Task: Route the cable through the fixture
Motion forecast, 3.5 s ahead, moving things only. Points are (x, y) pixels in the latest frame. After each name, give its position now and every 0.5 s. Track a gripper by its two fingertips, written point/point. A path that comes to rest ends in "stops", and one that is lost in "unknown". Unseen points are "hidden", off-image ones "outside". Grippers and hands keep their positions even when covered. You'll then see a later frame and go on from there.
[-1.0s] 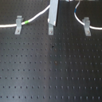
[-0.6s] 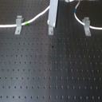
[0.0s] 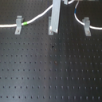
white cable with colored tape: (52, 15) (51, 16) (50, 17) (49, 18) (49, 20) (49, 21) (49, 23) (49, 25)
robot gripper: (66, 4)/(66, 2) (62, 7)/(62, 5) (55, 7)/(55, 5) (47, 7)/(47, 5) (45, 9)/(46, 7) (45, 12)/(45, 10) (45, 17)/(45, 15) (45, 21)/(45, 19)

